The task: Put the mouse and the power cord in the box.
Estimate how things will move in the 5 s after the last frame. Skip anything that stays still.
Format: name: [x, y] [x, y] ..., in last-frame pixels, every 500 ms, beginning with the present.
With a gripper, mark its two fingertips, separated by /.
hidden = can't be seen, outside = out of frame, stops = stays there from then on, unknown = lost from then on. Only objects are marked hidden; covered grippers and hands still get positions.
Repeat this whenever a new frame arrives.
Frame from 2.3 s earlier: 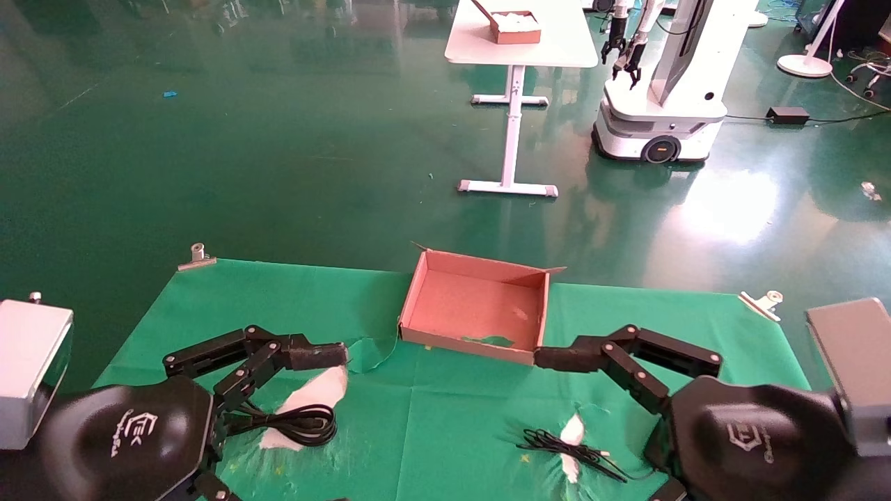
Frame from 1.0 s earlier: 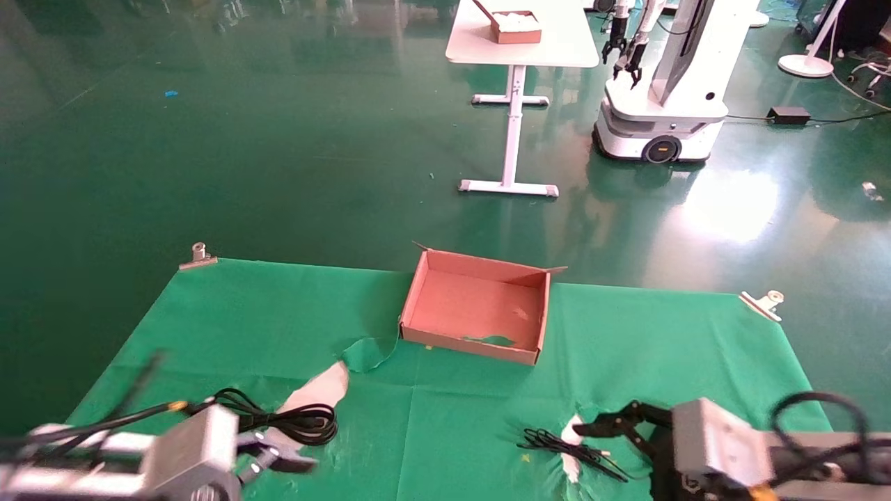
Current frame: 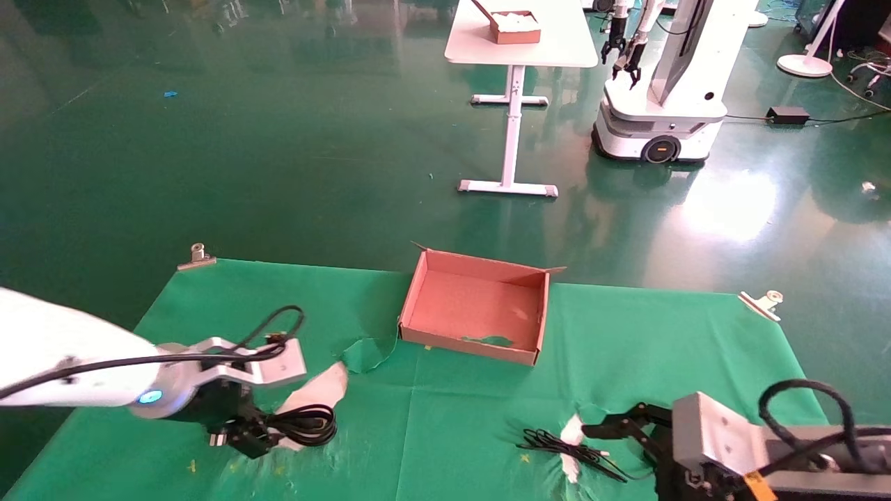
black coiled power cord: [283, 422] [284, 419] [285, 417] [285, 417] [285, 416] [287, 410] [289, 401] [287, 395] [369, 318] [454, 254] [459, 281]
black wired mouse: [672, 448] [672, 448] [672, 448] [672, 448] [672, 448] [672, 448] [672, 448] [672, 448] [670, 415] [666, 371] [665, 343]
robot's left gripper: [283, 449]/[277, 394] [279, 438]/[278, 386] [278, 432]/[276, 381] [278, 432]/[276, 381] [278, 431]/[276, 381] [280, 427]/[278, 386] [281, 417]/[280, 397] [279, 407]/[279, 398] [339, 326]/[337, 318] [462, 278]/[461, 270] [467, 291]/[468, 282]
robot's right gripper: outside/[590, 429] outside/[605, 433] outside/[603, 436] [573, 467]/[576, 411] [564, 460]/[568, 405] [564, 458]/[567, 412] [562, 449]/[564, 422] [563, 438]/[563, 430] [583, 355]/[584, 351] [653, 270]/[654, 267] [694, 255]/[696, 251]

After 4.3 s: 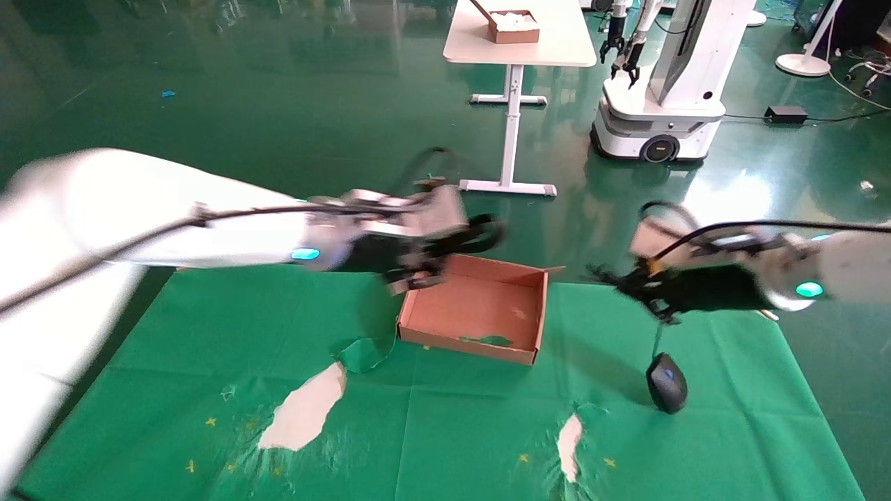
black coiled power cord: [452, 244] [457, 270] [461, 297] [485, 319] [512, 340] [523, 348] stops
black wired mouse: [667, 383] [666, 354] [664, 326] [606, 312] [534, 302] [489, 310] [465, 325] [455, 323] stops
robot's left gripper: [429, 278]/[428, 270] [468, 290]/[468, 282] [468, 293]/[469, 280] [450, 289]/[450, 259] [351, 269]/[344, 227] [339, 276]/[332, 229] [338, 276]/[331, 229] [339, 276]/[331, 229] [339, 277]/[331, 229] [350, 305]/[339, 259] [393, 373]/[373, 328]
robot's right gripper: [623, 291]/[624, 287] [685, 260]/[687, 256] [687, 253]/[689, 249] [640, 238]/[641, 234] [522, 201]/[523, 196] [460, 254]/[461, 250] [468, 274]/[469, 268] [463, 285]/[468, 267] [456, 319]/[473, 280] [465, 341]/[491, 288] [496, 381]/[518, 307]

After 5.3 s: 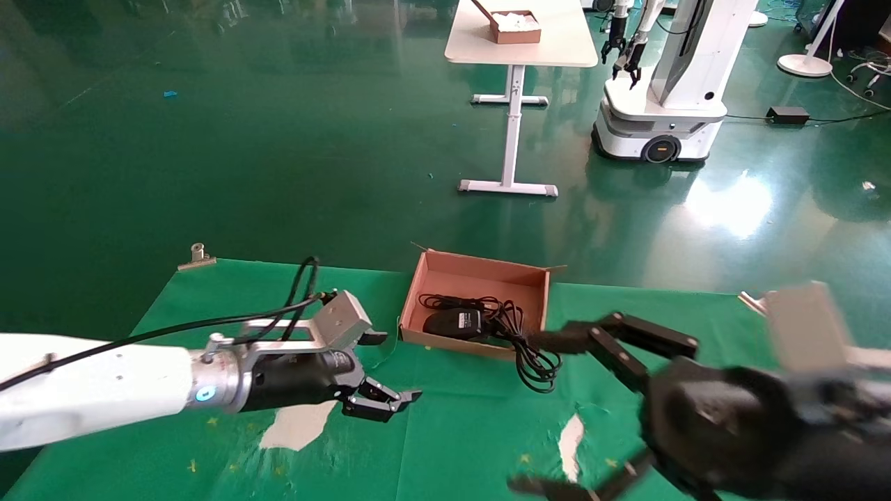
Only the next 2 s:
robot's left gripper: [412, 392]/[389, 345] [414, 404]/[392, 345] [359, 464]/[351, 359] outside/[328, 381] [334, 500]/[334, 374]
robot's right gripper: [524, 436]/[539, 336] [543, 479]/[550, 359] stops

